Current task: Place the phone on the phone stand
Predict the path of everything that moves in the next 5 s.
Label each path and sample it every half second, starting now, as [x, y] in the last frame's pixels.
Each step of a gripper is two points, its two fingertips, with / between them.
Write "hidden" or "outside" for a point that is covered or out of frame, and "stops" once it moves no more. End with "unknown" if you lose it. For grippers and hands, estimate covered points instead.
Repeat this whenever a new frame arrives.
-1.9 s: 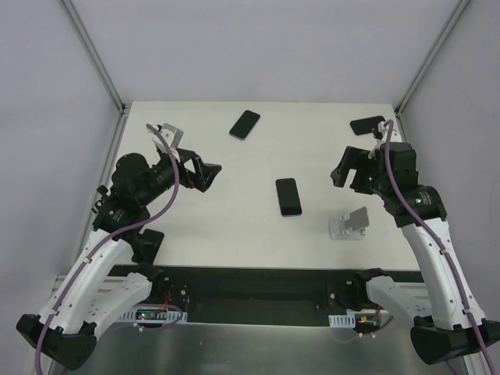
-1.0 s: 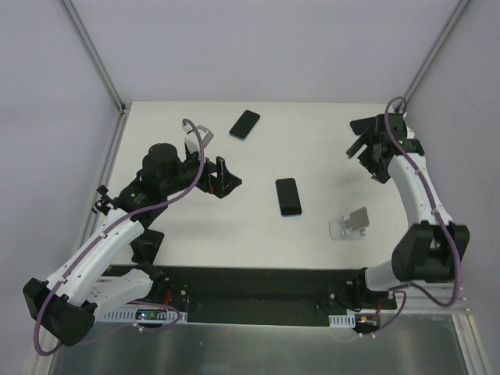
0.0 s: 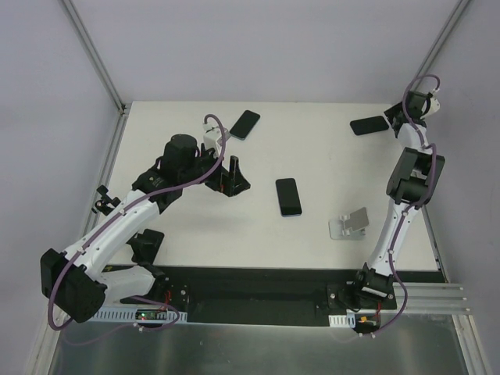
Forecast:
black phone: [369, 125] [369, 125] [369, 125] [366, 126] [349, 129] [321, 135] stops
silver phone stand: [349, 225] [349, 225] [349, 225] [349, 225] [349, 225] [349, 225] [349, 225] [350, 226] [357, 232] stops
robot's right gripper: [390, 113]/[395, 122] [391, 114]/[393, 119] [390, 112]/[393, 122] [384, 111]/[388, 120] [367, 115]/[371, 124] [332, 125]/[346, 137] [331, 186]/[354, 203] [339, 214]/[349, 223] [356, 219]/[365, 229] [356, 217]/[381, 233] [359, 214]/[378, 225]

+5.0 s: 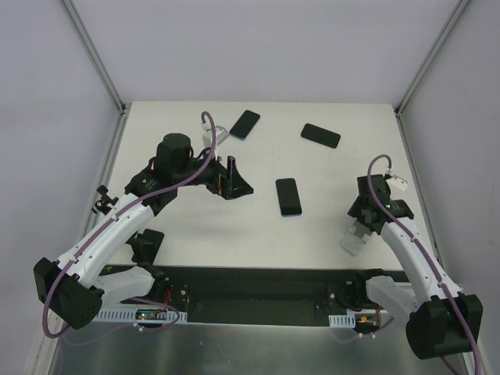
silver phone stand: [358, 235] [366, 193] [373, 133] [376, 142] stops
robot's right gripper: [360, 214]/[377, 225] [368, 171]/[385, 181] [372, 114]/[389, 119] [376, 127]/[391, 131] [373, 131]/[397, 137] [341, 95]/[364, 100] [338, 117]/[341, 120] [326, 128]/[331, 133] [310, 134]/[329, 141] [305, 132]/[327, 128] [307, 146]/[328, 140]

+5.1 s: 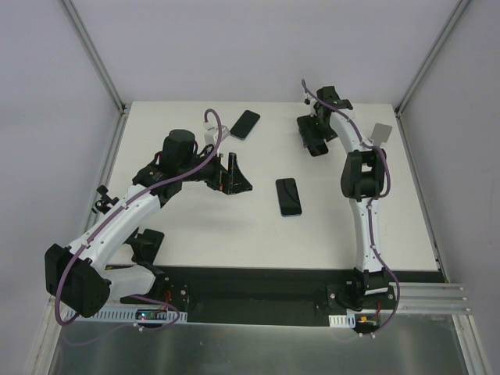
black phone: [313, 140] [313, 140] [315, 158] [320, 178] [320, 178] [320, 178] [320, 178] [323, 169] [330, 153] [366, 135] [381, 129]
robot's right gripper: [306, 146]/[327, 141] [309, 150]/[325, 145] [311, 167]/[326, 163] [309, 179]/[331, 175] [309, 177]/[331, 173] [311, 181]/[332, 176] [313, 180]/[327, 177] [314, 178]/[329, 174] [322, 154]/[340, 151] [373, 128]/[392, 132] [374, 128]/[391, 132]

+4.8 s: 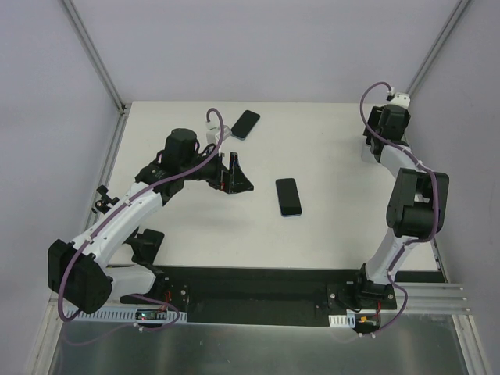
robot's left gripper: [238, 179]/[254, 186] [238, 179]/[254, 186] [238, 179]/[254, 186] [238, 179]/[253, 185] [237, 178]/[253, 185] [231, 172]/[249, 179] [191, 180]/[213, 176] [147, 228]/[172, 208] [140, 244]/[155, 214] [133, 255]/[140, 235] [137, 247]/[138, 245]
robot's right gripper: [374, 126]/[392, 131] [376, 127]/[394, 132] [375, 128]/[393, 132] [375, 128]/[393, 133] [372, 129]/[397, 135] [366, 122]/[391, 134] [252, 178]/[276, 173] [245, 183]/[268, 173] stops

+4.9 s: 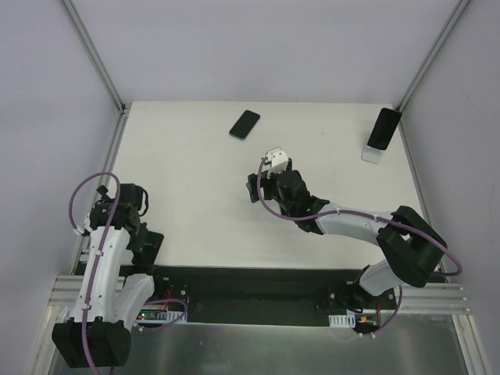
black phone stand: [146, 248] [161, 231] [209, 201] [217, 202] [223, 202] [223, 202] [234, 190] [316, 141] [342, 132] [344, 137] [346, 136]
robot's left gripper: [137, 248]/[138, 245] [151, 228]/[153, 226] [197, 193]/[200, 193] [204, 185]/[222, 191] [170, 132]/[191, 123] [180, 146]/[198, 138] [181, 143]/[198, 136] [187, 143]/[202, 136] [193, 146]/[206, 138] [194, 146]/[207, 138] [198, 148]/[211, 141]
robot's right gripper: [248, 183]/[271, 173] [249, 181]/[273, 172] [240, 189]/[260, 175] [230, 205]/[243, 187] [212, 199]/[228, 180] [208, 198]/[226, 181] [216, 186]/[231, 176] [321, 112]/[340, 116] [338, 109]/[355, 113] [341, 118]/[358, 120] [342, 119]/[359, 122]

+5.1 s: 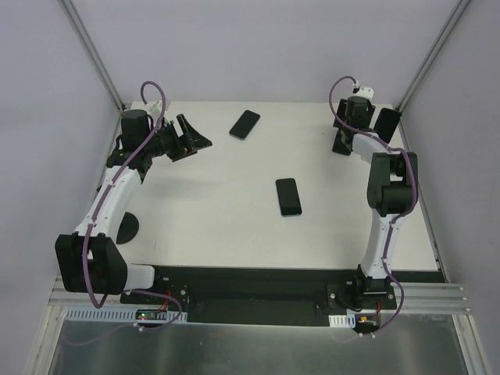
robot's right gripper: [343, 118]/[360, 122] [343, 118]/[360, 122] [342, 119]/[367, 124] [322, 98]/[348, 100] [292, 168]/[315, 166] [280, 194]/[302, 189] [278, 191]/[302, 187] [279, 196]/[302, 191] [279, 199]/[300, 195] [281, 200]/[300, 195] [282, 198]/[300, 194]

